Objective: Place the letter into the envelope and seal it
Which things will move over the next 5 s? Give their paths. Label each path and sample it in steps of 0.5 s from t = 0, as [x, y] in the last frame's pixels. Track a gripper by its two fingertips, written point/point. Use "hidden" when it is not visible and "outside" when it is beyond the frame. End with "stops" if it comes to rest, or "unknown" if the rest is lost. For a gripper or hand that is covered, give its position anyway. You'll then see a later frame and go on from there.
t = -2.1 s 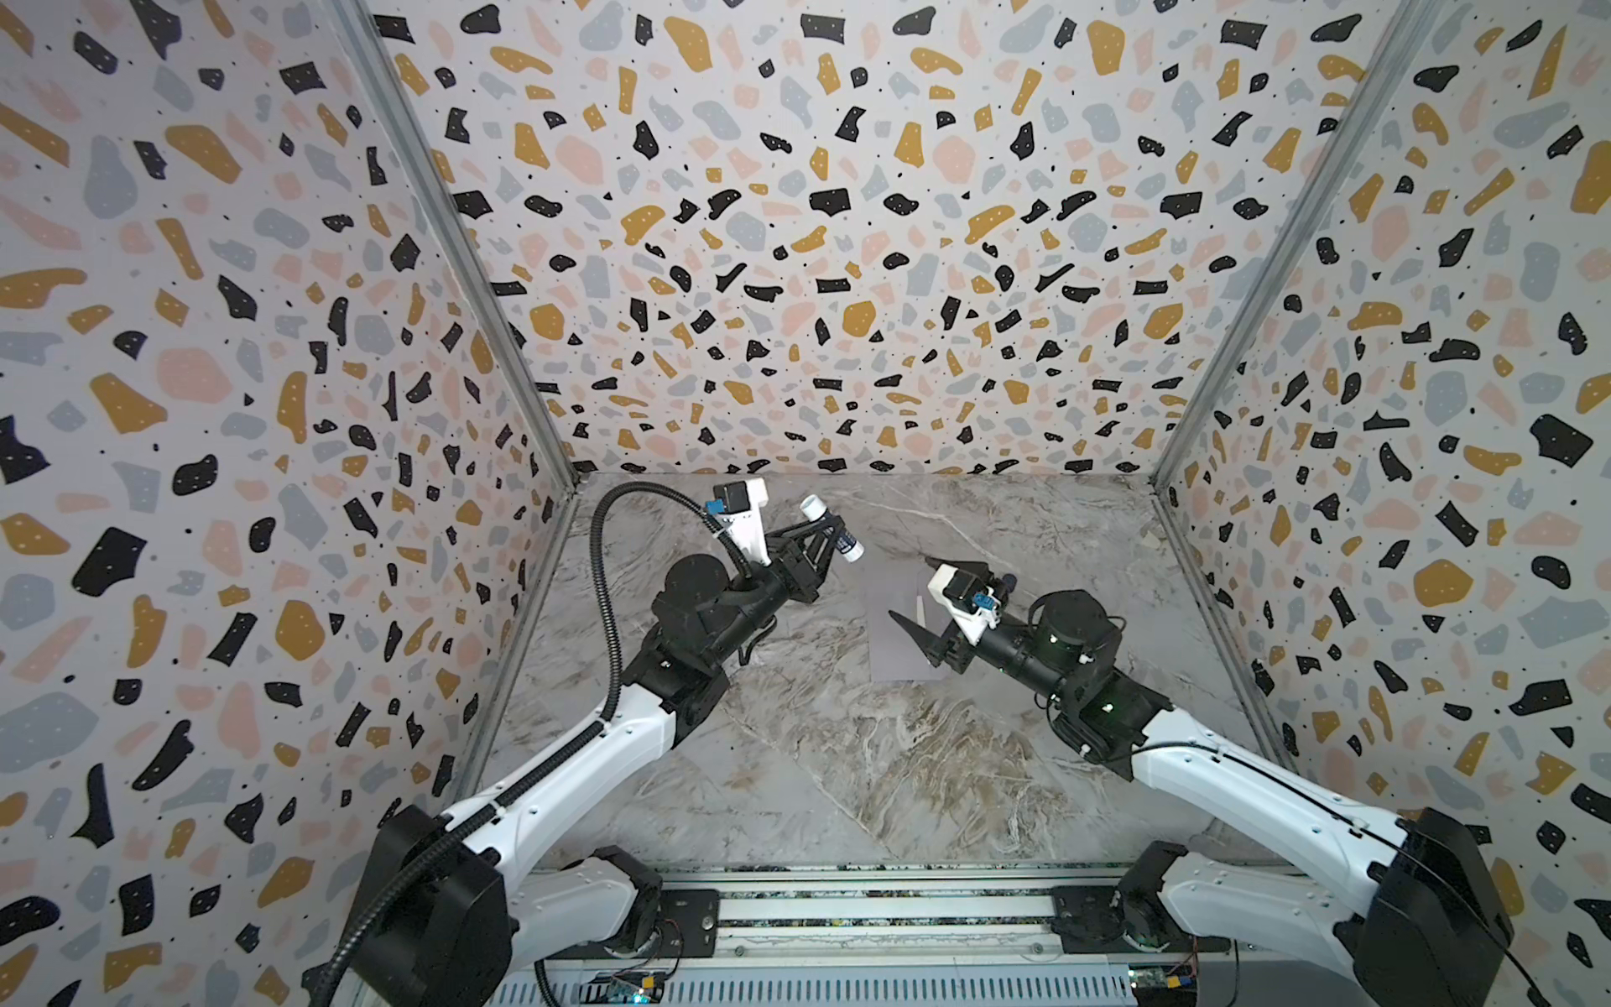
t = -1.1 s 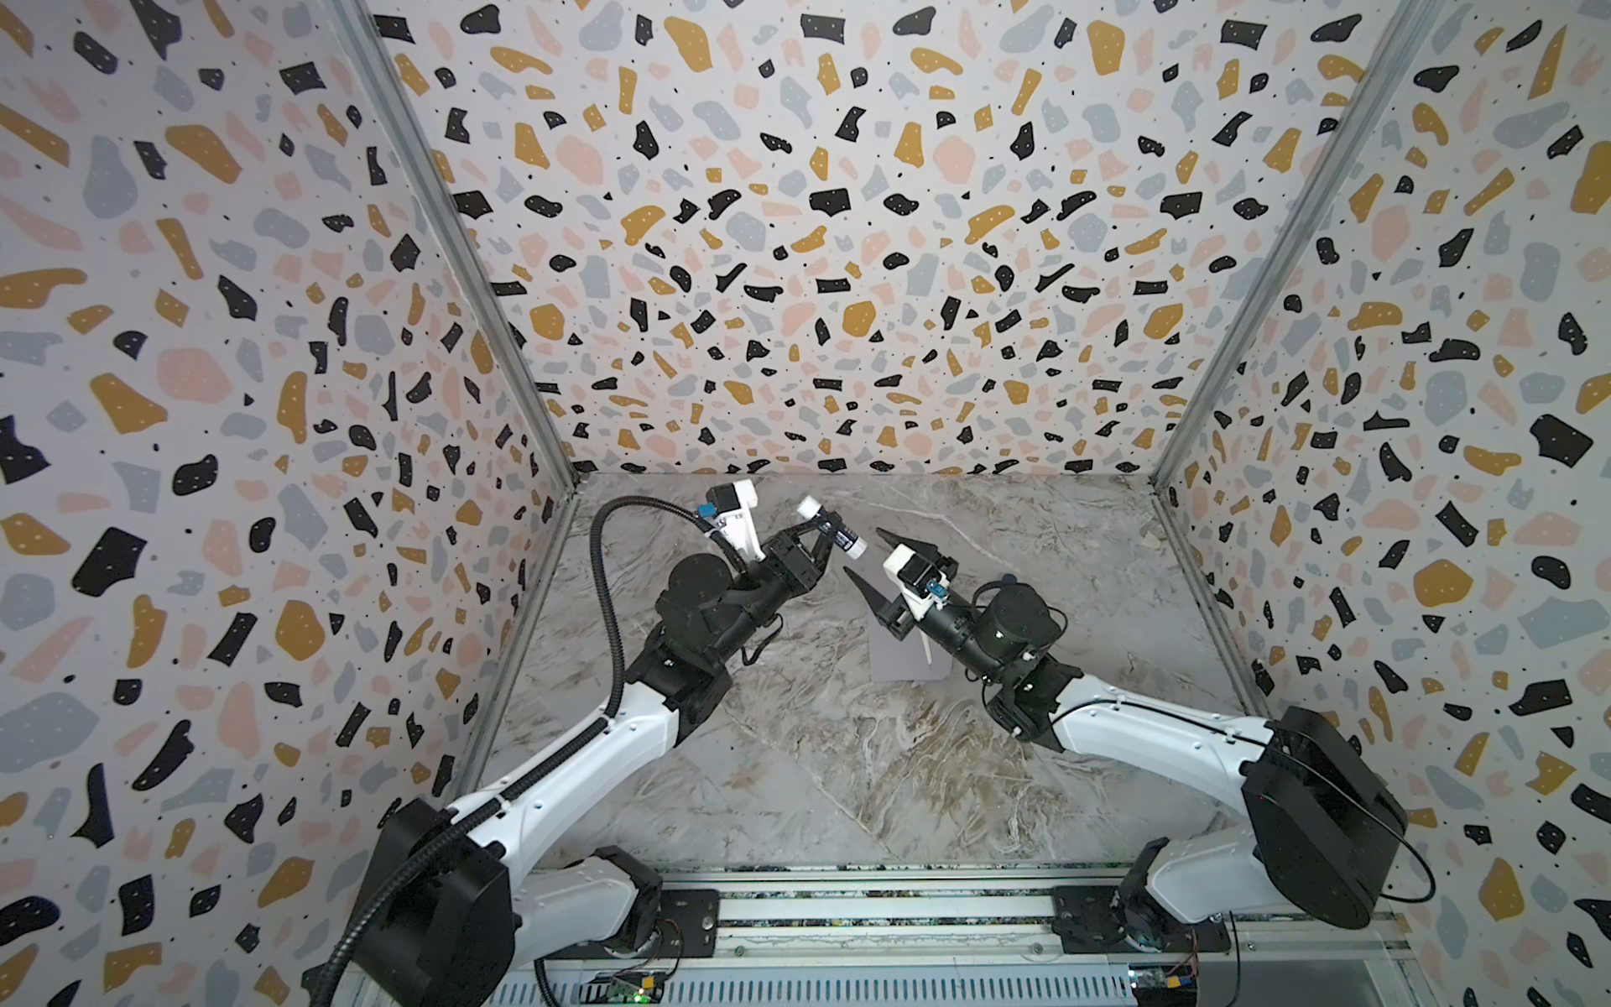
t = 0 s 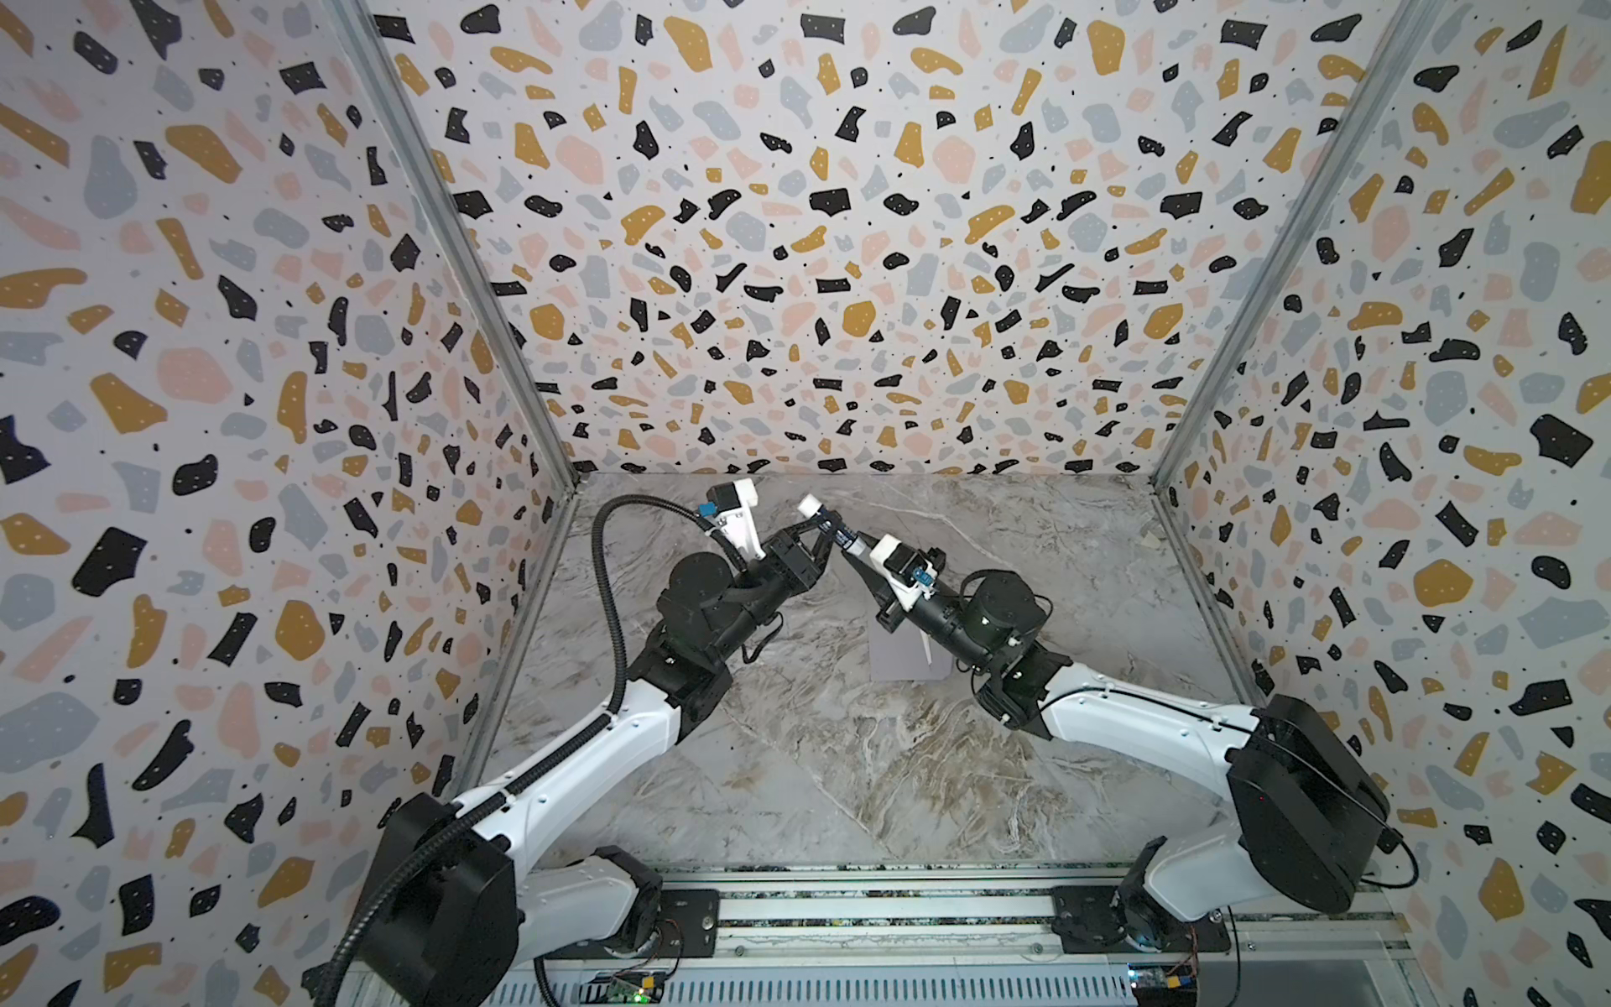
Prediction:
blue and white glue stick: [833, 526] [845, 526] [854, 528] [856, 529] [856, 529] [856, 529] [859, 527] stops
robot's left gripper: [832, 521]/[838, 517] [848, 516]/[854, 518] [853, 522]/[859, 524] [853, 520]/[859, 522] [854, 521]/[859, 523] [854, 521]/[859, 523] [852, 517]/[858, 520] [866, 527]/[872, 533] stops
robot's right gripper: [844, 551]/[855, 537] [867, 544]/[869, 532] [870, 573]/[887, 532] [875, 567]/[909, 531] [869, 564]/[893, 539] [870, 558]/[886, 541] [872, 549]/[882, 535] [887, 559]/[886, 548] [889, 575]/[910, 530] [879, 569]/[911, 536] [877, 565]/[898, 544]

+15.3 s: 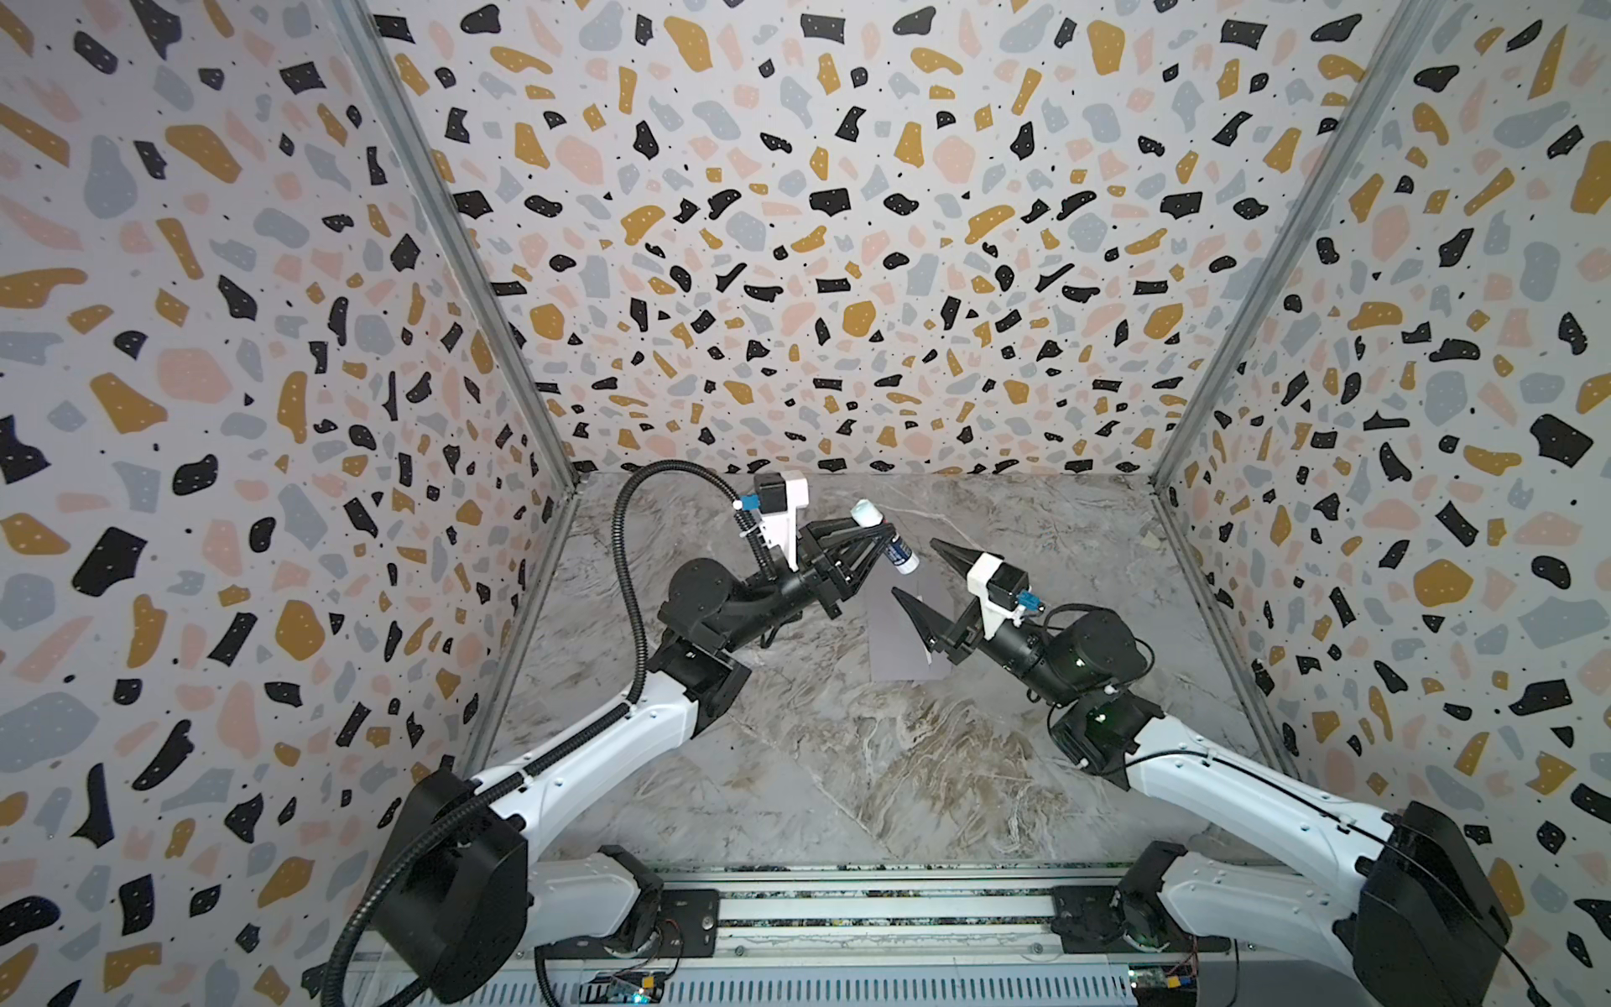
robot's right gripper: [897, 585]/[933, 541] [895, 574]/[920, 547] [896, 567]/[915, 547] [895, 563]/[909, 549] [897, 564]/[898, 551] [899, 568]/[903, 539] [942, 494]/[980, 481] [932, 535]/[972, 532] [935, 583]/[956, 582] [928, 585]/[929, 585] [942, 562]/[943, 563]

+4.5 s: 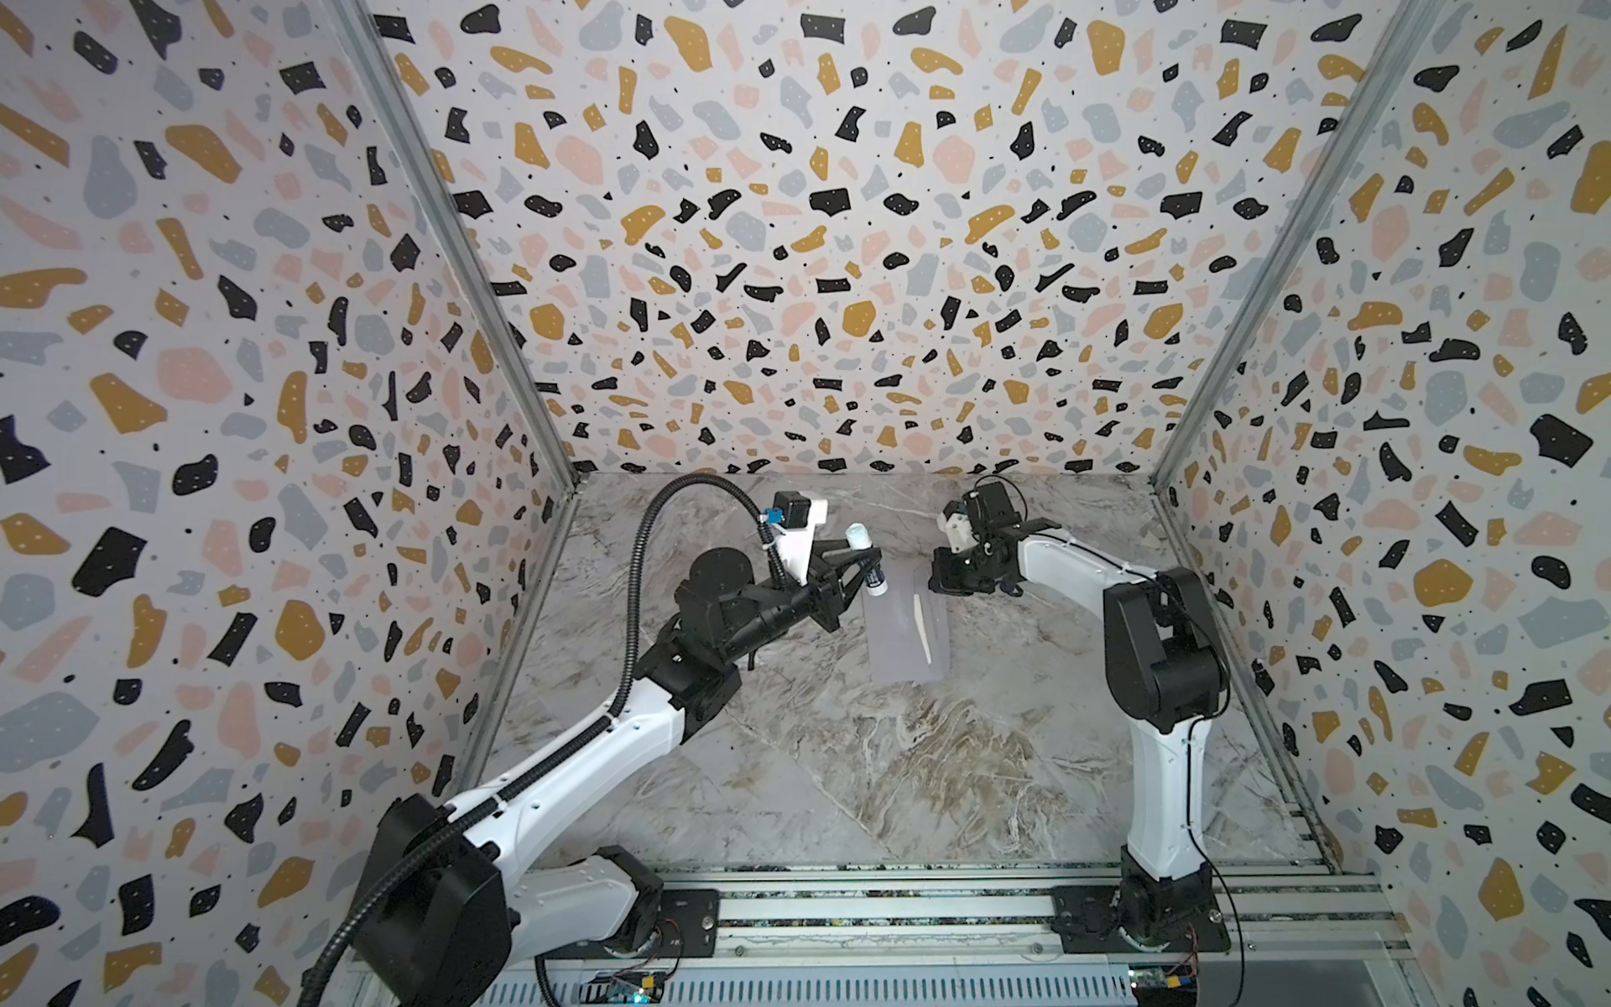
pale lilac envelope: [906, 619] [906, 597] [905, 621] [909, 652] [916, 650] [916, 650] [916, 650] [916, 650] [908, 651] [893, 653] [873, 654]
robot's right gripper: [928, 585]/[929, 585] [942, 562]/[943, 563] [956, 614]/[956, 615] [964, 616]/[980, 644] [976, 565]/[1022, 580] [975, 520]/[1009, 532] [979, 571]/[1024, 579] [963, 608]/[1003, 619] [950, 620]/[988, 633] [934, 633]/[972, 644] [895, 678]/[933, 680]

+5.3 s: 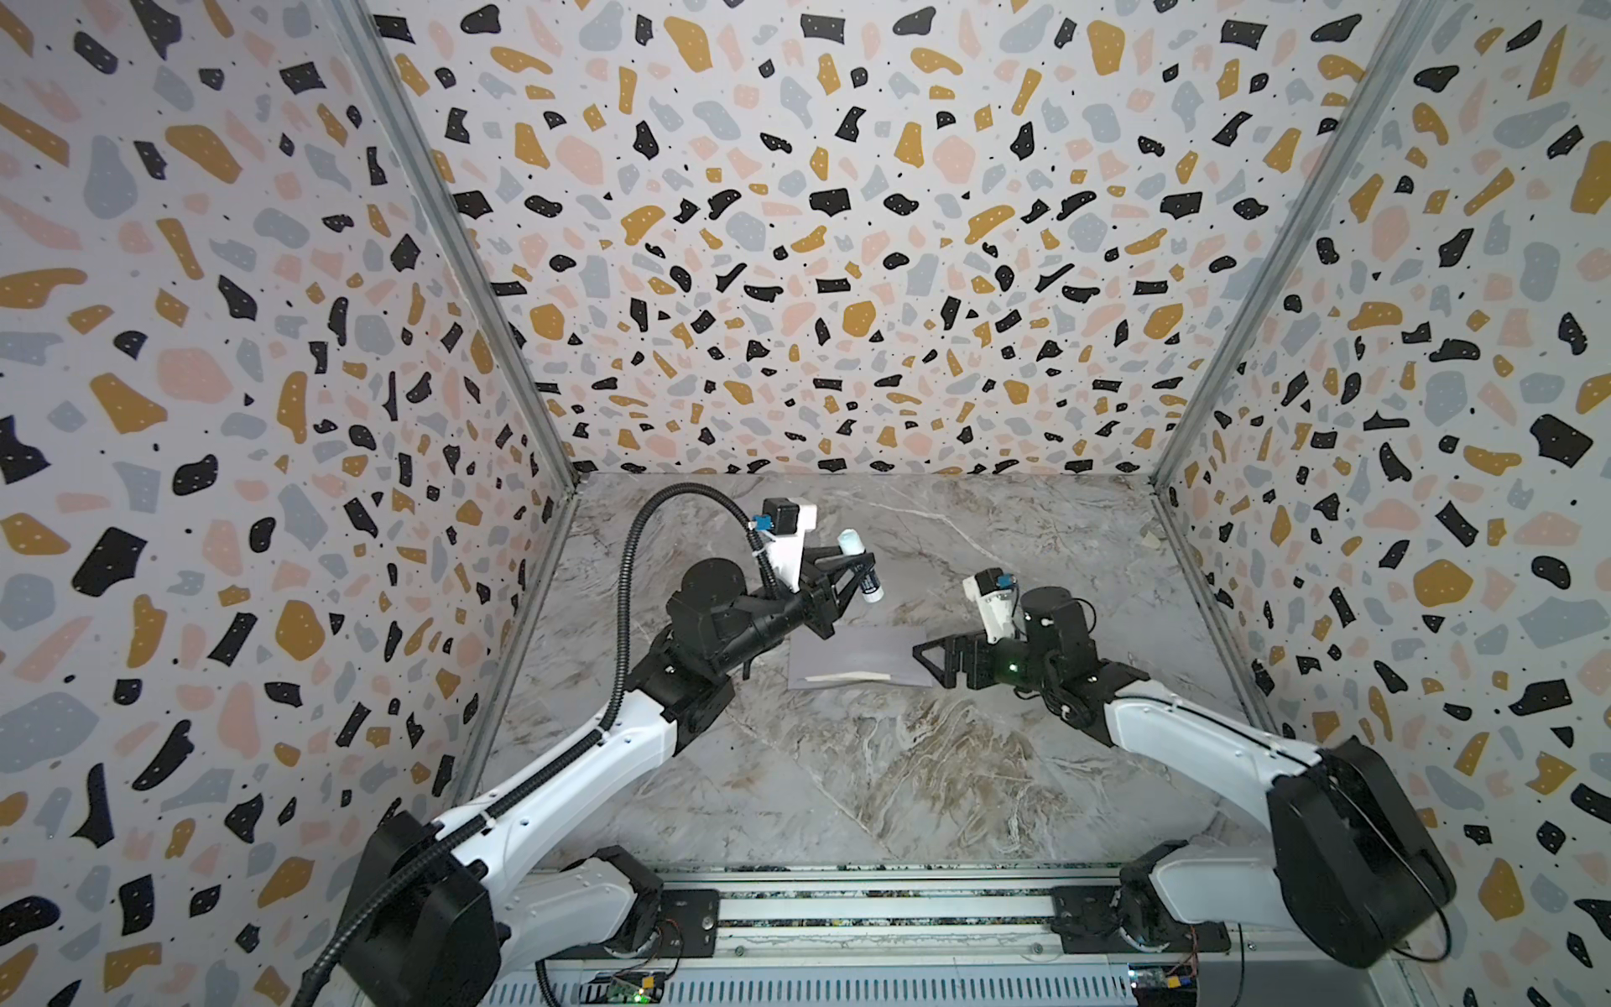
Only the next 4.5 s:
blue and white glue stick: [861, 566] [870, 563] [879, 560] [883, 561] [883, 561] [883, 561] [888, 557] [929, 524] [995, 561] [999, 570]
robot's left gripper: [859, 551]/[870, 557] [870, 550]/[877, 548] [876, 548]/[879, 542] [882, 554]/[884, 547] [883, 553]/[884, 546] [883, 553]/[884, 545] [875, 552]/[882, 540] [799, 556]/[841, 561] [843, 613]/[872, 652] [862, 646]/[878, 687]
robot's right gripper: [914, 652]/[955, 644] [929, 631]/[976, 587] [898, 611]/[947, 561] [884, 587]/[917, 552] [882, 581]/[904, 558] [882, 574]/[897, 559] [885, 570]/[899, 556] [924, 517]/[940, 510] [985, 556]/[1000, 550] [985, 568]/[999, 562]

